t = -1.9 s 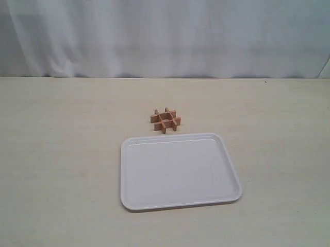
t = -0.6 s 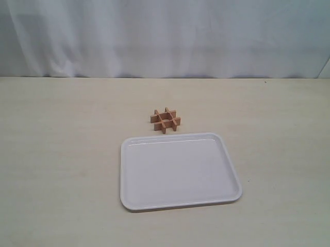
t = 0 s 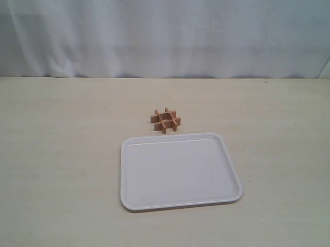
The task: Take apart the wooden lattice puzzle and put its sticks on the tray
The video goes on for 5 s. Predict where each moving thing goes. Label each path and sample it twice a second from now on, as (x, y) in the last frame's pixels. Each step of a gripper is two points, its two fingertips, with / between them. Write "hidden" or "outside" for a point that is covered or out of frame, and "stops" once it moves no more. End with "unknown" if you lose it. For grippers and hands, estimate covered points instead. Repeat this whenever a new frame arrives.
notched wooden stick: (171, 119) (171, 119) (171, 119) (171, 119) (171, 119) (171, 119) (171, 119) (171, 120) (171, 117) (174, 105) (181, 112)
robot's right gripper: outside (285, 97)/(287, 97) (231, 97)/(233, 97) (201, 113)/(203, 113) (185, 122)/(187, 121) (173, 128)/(181, 125) (173, 126)/(181, 123) (173, 132)/(178, 130) (175, 129)/(177, 128) (176, 117)/(178, 117) (179, 123)/(181, 122)

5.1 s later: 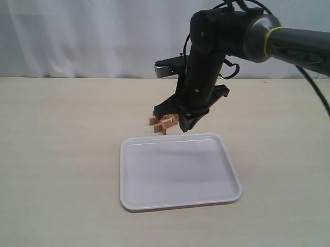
notched wooden stick: (183, 114) (195, 148) (205, 153) (209, 154) (212, 157) stops
robot's right gripper: (185, 129)/(187, 128) (203, 169)/(206, 168) (212, 171)/(214, 170) (214, 168)/(217, 168) (218, 171)/(221, 170) (211, 174)/(229, 170) (213, 155)/(232, 151) (214, 147)/(234, 143) (202, 131)/(222, 127) (184, 109)/(202, 107) (168, 119)/(183, 115)

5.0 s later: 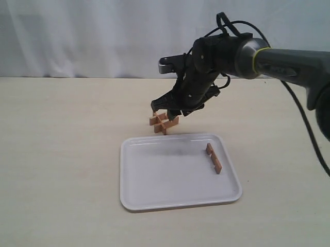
notched wooden stick: (159, 123) hidden (159, 123) hidden hidden hidden hidden hidden hidden hidden (190, 143)
robot's right gripper: (168, 119)/(183, 115) (157, 135)/(170, 129) (158, 131)/(171, 127) (158, 133)/(171, 128) (163, 134)/(166, 133) (163, 133)/(165, 132) (163, 133)/(165, 133) (164, 132)/(167, 132) (164, 123)/(167, 122) (177, 130)/(179, 129) (195, 155)/(198, 154)

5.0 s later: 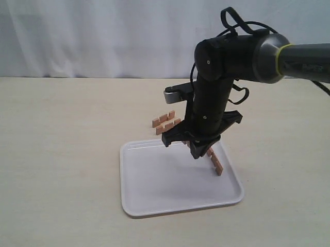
notched wooden stick: (190, 143) hidden hidden (196, 162) stops
robot's right gripper: (195, 155)/(198, 154) (202, 169)/(205, 168) (197, 170)/(200, 169) (202, 173)/(205, 172) (201, 172)/(203, 171) (196, 174)/(209, 169) (189, 176)/(210, 170) (182, 165)/(204, 160) (169, 141)/(189, 138) (160, 119)/(180, 118) (165, 121)/(185, 124)

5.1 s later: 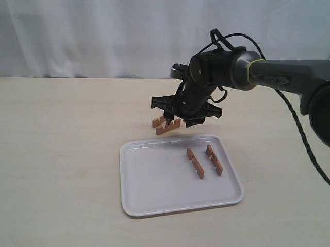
notched wooden stick: (169, 127) (169, 127) (169, 130) (170, 130) (170, 130) (170, 130) (170, 130) (170, 130) (172, 130) (180, 129) (188, 128)
robot's right gripper: (167, 123)/(186, 125) (165, 122)/(183, 126) (166, 127)/(182, 130) (165, 124)/(181, 127) (173, 127)/(185, 128) (178, 128)/(188, 129) (162, 122)/(182, 122) (162, 128)/(182, 127) (160, 130)/(180, 129) (174, 130)/(186, 130) (181, 128)/(192, 128)

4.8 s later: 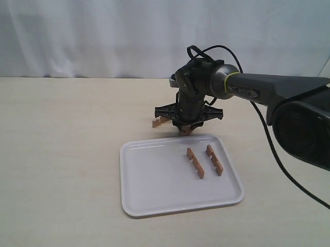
notched wooden stick: (187, 129) (190, 128) (190, 128) (191, 128) (191, 128) (196, 115) (185, 113) (175, 145) (173, 167) (177, 172) (178, 172)
robot's right gripper: (180, 128)/(192, 129) (186, 124)/(188, 124) (186, 124)/(195, 124) (183, 124)/(201, 126) (186, 127)/(196, 128) (190, 112)/(201, 113) (181, 110)/(193, 108) (161, 149)/(173, 142) (166, 172)/(177, 165) (165, 172)/(176, 165) (159, 173)/(179, 160)

